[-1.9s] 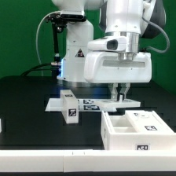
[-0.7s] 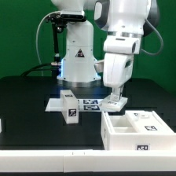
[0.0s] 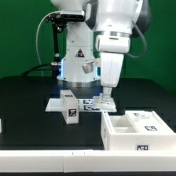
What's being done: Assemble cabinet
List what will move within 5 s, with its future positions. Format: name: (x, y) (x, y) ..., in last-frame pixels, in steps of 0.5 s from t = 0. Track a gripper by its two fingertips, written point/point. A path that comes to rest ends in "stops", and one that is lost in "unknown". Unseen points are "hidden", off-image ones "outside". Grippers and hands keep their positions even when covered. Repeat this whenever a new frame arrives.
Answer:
white cabinet door with handle: (104, 102) (85, 103) (98, 94) (107, 97) (107, 98) (97, 97) (96, 98) (96, 98) (92, 98) (93, 94) (101, 93)
white cabinet top block: (70, 106) (67, 107) (67, 107) (67, 107) (67, 107) (67, 107) (67, 107) (67, 107) (65, 107) (62, 106) (62, 106)
robot gripper: (106, 101)/(107, 99) (88, 101)/(88, 99) (101, 92)/(101, 91) (109, 95)/(108, 93) (109, 95)/(108, 94) (98, 95)/(98, 93) (98, 96)/(97, 94) (98, 96)/(96, 95) (94, 96)/(92, 94) (93, 92)/(93, 90) (102, 91)/(101, 89)

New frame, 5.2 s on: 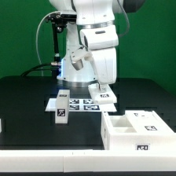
white cabinet door with handle: (102, 94) (105, 95) (107, 97) (111, 102) (109, 103) (111, 103) (113, 103) (115, 104) (111, 105) (110, 106) (110, 108)
robot gripper: (103, 92)/(102, 90) (106, 93)/(105, 91) (108, 95)/(108, 93) (112, 100)/(111, 98) (110, 101)/(109, 99) (112, 101)/(112, 99) (114, 101)/(114, 99) (117, 103)/(116, 101) (113, 103)/(112, 101) (112, 104)/(110, 103) (112, 106)/(110, 104)

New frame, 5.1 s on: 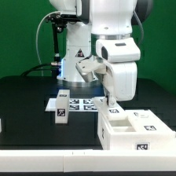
white cabinet door with handle: (109, 108) (115, 113) (118, 117) (120, 120) (121, 122) stops
robot gripper: (112, 106)/(109, 105) (118, 112)/(115, 110) (121, 116)/(117, 112) (123, 120)/(117, 112) (125, 116)/(117, 105) (126, 106)/(117, 93) (120, 104)/(117, 92) (109, 100)/(120, 90) (104, 98)/(135, 91) (105, 101)/(142, 95) (106, 104)/(145, 98)

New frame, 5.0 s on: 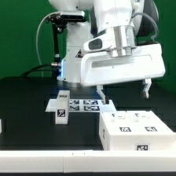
white cabinet door with handle: (121, 122) (121, 122) (121, 122) (121, 122) (121, 122) (119, 119) (121, 111) (121, 108) (121, 105) (120, 104) (120, 103)
white cabinet door with handle: (145, 122) (145, 122) (145, 122) (145, 122) (145, 122) (143, 119) (144, 112) (144, 109) (144, 105) (143, 103) (144, 102)
white cabinet body: (134, 132) (134, 132) (134, 132) (134, 132) (134, 132) (133, 130) (133, 122) (134, 119) (133, 115) (130, 110) (130, 106)
robot gripper: (106, 104)/(145, 98) (105, 109)/(145, 103) (107, 120)/(147, 114) (103, 122)/(142, 117) (111, 122)/(134, 119) (115, 117)/(132, 115) (116, 100)/(133, 98) (116, 95)/(133, 93) (117, 87)/(133, 86) (115, 78)/(131, 76) (117, 73)/(131, 71)

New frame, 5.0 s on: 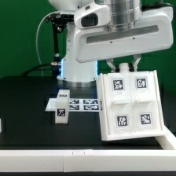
white cabinet door with handle: (120, 103) (121, 107) (126, 113) (125, 113) (127, 118) (127, 121) (127, 124) stops
white cabinet door with handle: (144, 102) (145, 105) (152, 112) (150, 112) (153, 117) (153, 120) (153, 123) stops
white cabinet body: (130, 106) (131, 109) (136, 114) (134, 114) (137, 118) (137, 119) (136, 120) stops
robot gripper: (117, 73)/(131, 71) (118, 76)/(132, 75) (126, 80)/(141, 79) (122, 79)/(138, 78) (127, 83)/(144, 81) (123, 80)/(148, 77) (115, 72)/(158, 67) (109, 65)/(154, 60) (94, 61)/(136, 58) (73, 68)/(113, 65) (61, 73)/(100, 71)

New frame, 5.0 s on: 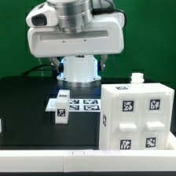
white cabinet top block: (62, 106) (62, 106) (62, 106) (62, 106) (62, 106) (62, 106) (63, 106) (63, 103) (61, 94) (62, 94) (63, 94)
robot gripper: (61, 73)/(100, 71) (58, 78)/(96, 76) (49, 83)/(86, 85) (43, 88)/(79, 91) (46, 95)/(82, 98) (47, 101)/(83, 104) (55, 102)/(75, 103) (58, 99)/(70, 100) (56, 90)/(68, 91) (58, 89)/(69, 92) (59, 88)/(70, 92)

